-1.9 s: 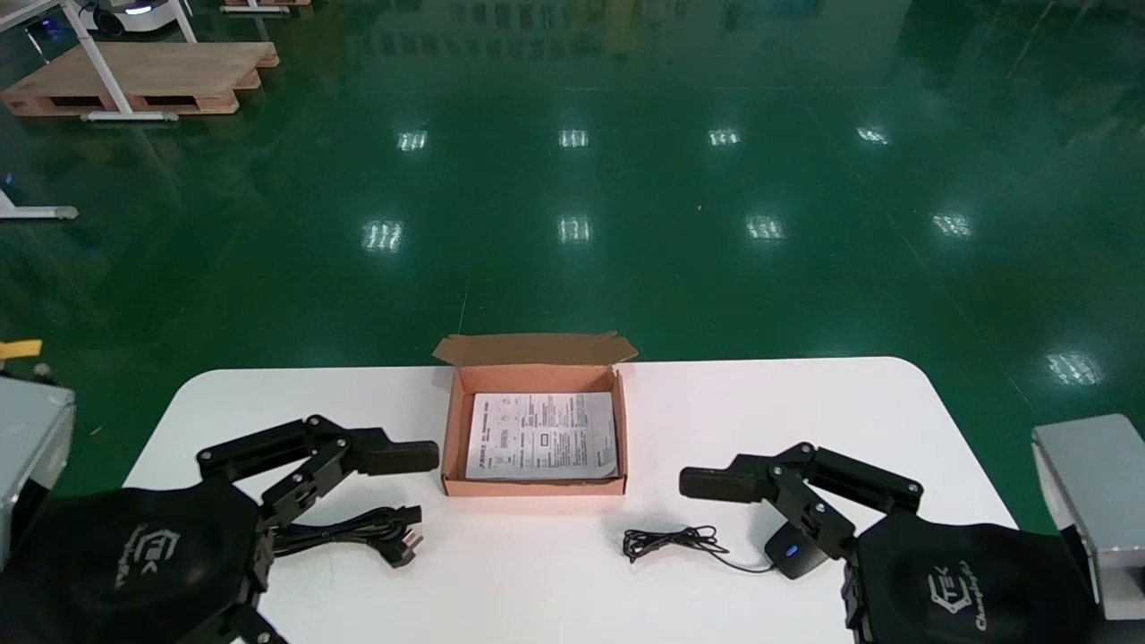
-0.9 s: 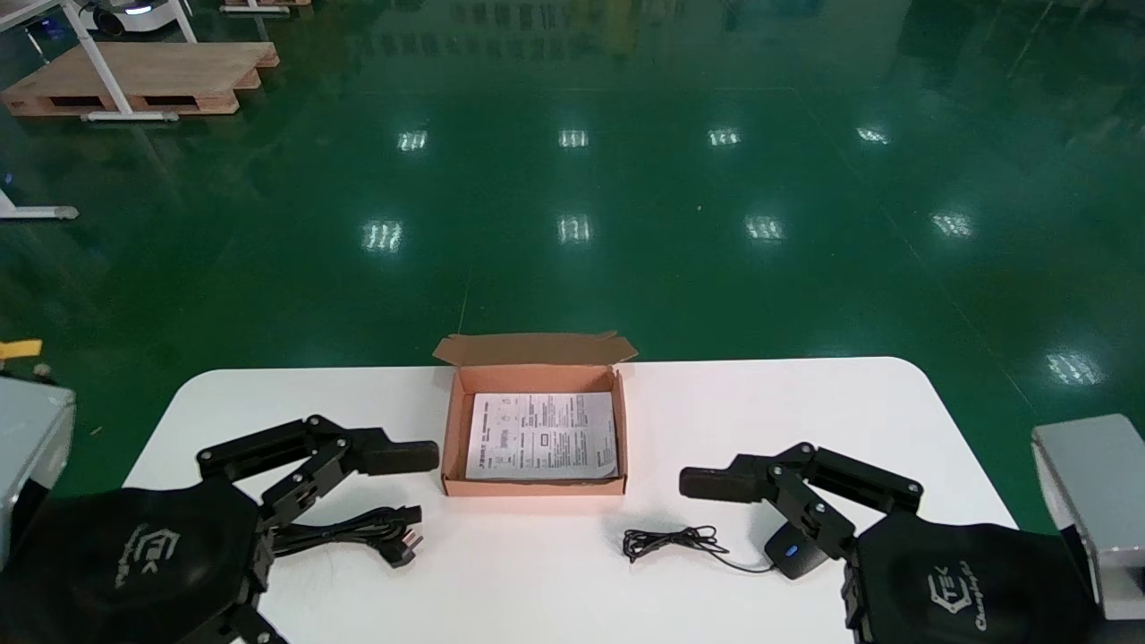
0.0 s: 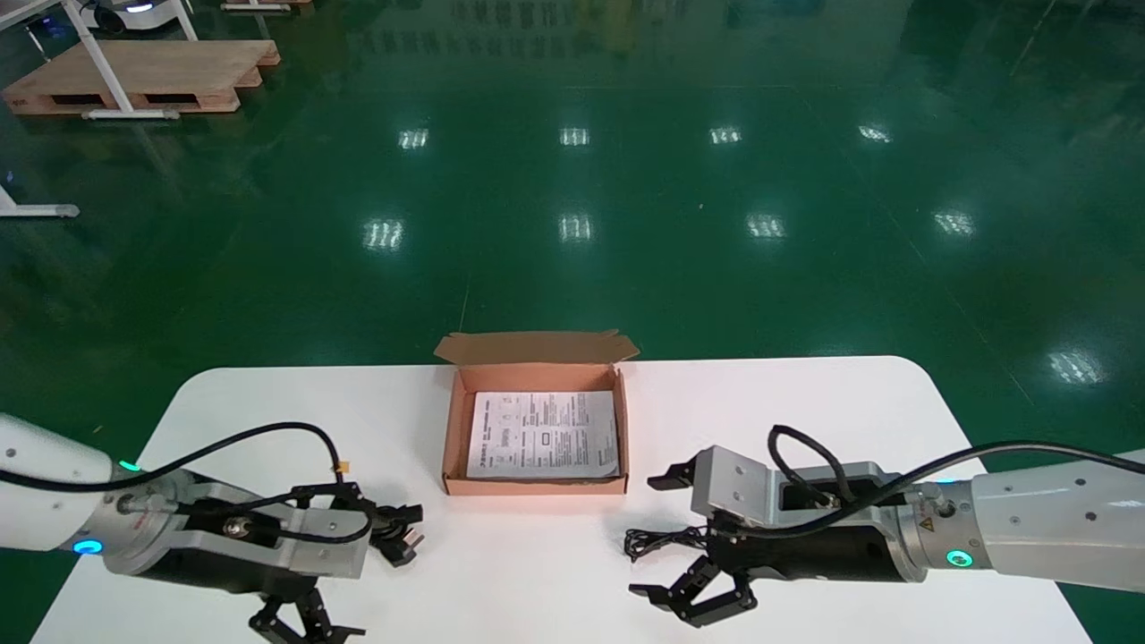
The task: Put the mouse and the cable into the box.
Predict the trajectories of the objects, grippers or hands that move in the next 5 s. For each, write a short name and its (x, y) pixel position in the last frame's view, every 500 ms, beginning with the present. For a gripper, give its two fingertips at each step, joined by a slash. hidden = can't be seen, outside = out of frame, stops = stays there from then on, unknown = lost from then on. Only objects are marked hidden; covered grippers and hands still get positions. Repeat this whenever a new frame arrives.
black bundled power cable: (343, 535) (343, 535) (343, 535) (343, 535) (343, 535) (343, 535) (344, 534) (358, 521) (420, 479) (483, 438) (540, 410)
black wired mouse: (775, 546) (775, 546) (775, 546) (775, 546) (775, 546) (775, 546) (775, 545) (775, 524) (779, 426) (783, 329) (782, 302)
robot's left gripper: (347, 638)/(374, 549) (351, 585)/(368, 508) (347, 559)/(360, 491) (343, 561)/(357, 494) (344, 560)/(358, 493) (345, 558)/(358, 494) (349, 550)/(359, 503) (354, 537)/(358, 516) (353, 485)/(355, 476) (461, 403)/(461, 395) (534, 407)/(535, 399)
robot's right gripper: (641, 588)/(654, 503) (645, 588)/(657, 503) (651, 597)/(663, 512) (645, 588)/(653, 515) (657, 578)/(663, 510) (657, 575)/(663, 510) (652, 567)/(656, 520) (651, 554)/(652, 534) (670, 493)/(671, 487) (744, 259)/(746, 253) (743, 199)/(745, 193)

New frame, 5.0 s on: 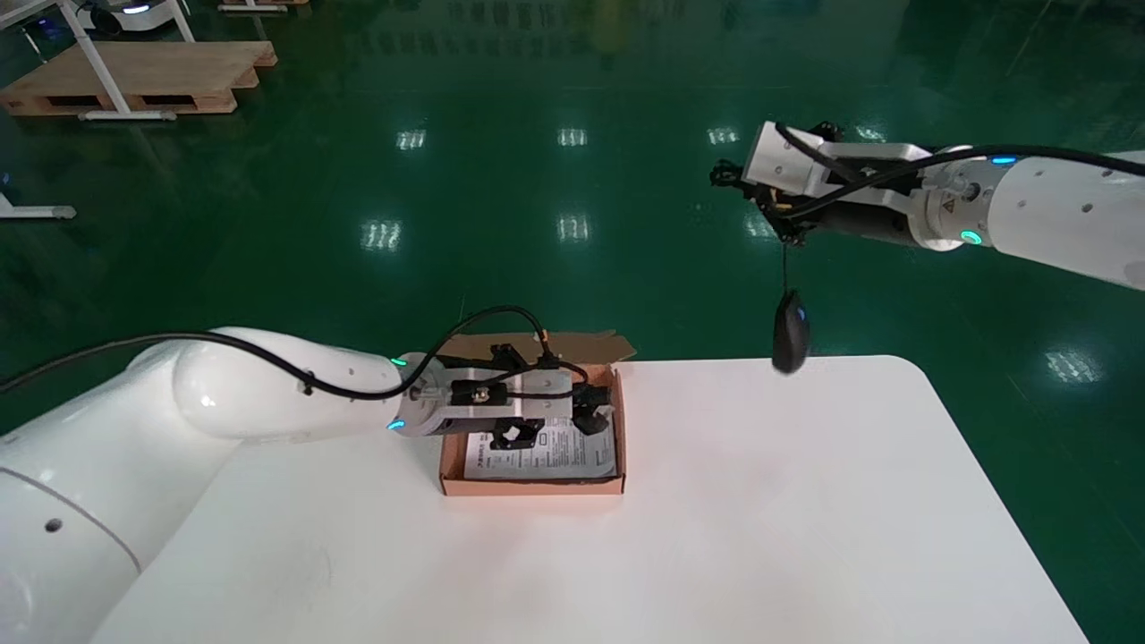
black bundled power cable: (540, 410) (544, 417) (556, 449) stops
black wired mouse: (782, 302) (759, 270) (709, 326) (608, 371) (508, 417) (514, 441) (534, 452) stops
robot's left gripper: (534, 407)/(535, 399) (542, 409)/(544, 399) (502, 394)/(503, 369) (329, 336)/(314, 290) (312, 339)/(292, 281) (311, 340)/(291, 280) (312, 340)/(291, 280) (361, 375)/(337, 319) (440, 416)/(409, 362) (474, 435)/(443, 374) (458, 508)/(439, 407)
robot's right gripper: (743, 199)/(745, 193) (739, 215)/(741, 209) (722, 222)/(724, 216) (631, 240)/(632, 234) (473, 325)/(473, 318) (500, 386)/(500, 380) (520, 390)/(521, 382) (518, 429)/(523, 403) (515, 488)/(539, 432) (542, 515)/(576, 438) (614, 569)/(640, 457)

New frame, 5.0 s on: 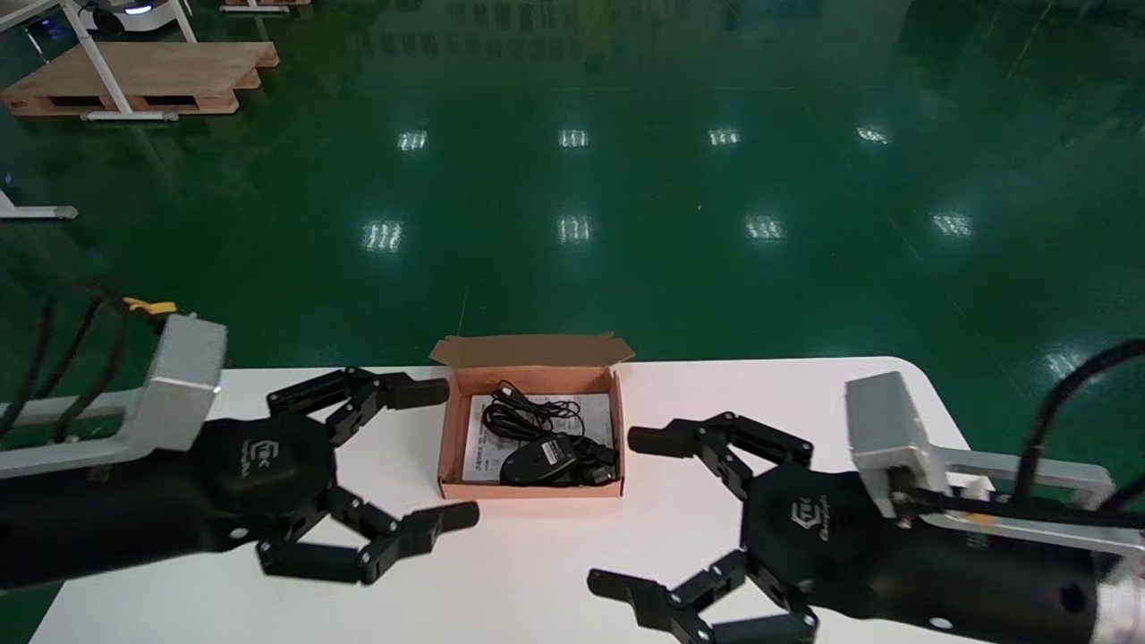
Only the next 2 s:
robot's left gripper: (458, 508)/(439, 407) outside/(413, 503) outside/(415, 494) outside/(416, 487) outside/(416, 485)
robot's right gripper: (614, 569)/(640, 457) outside/(707, 516) outside/(704, 512) outside/(700, 508) outside/(699, 507)

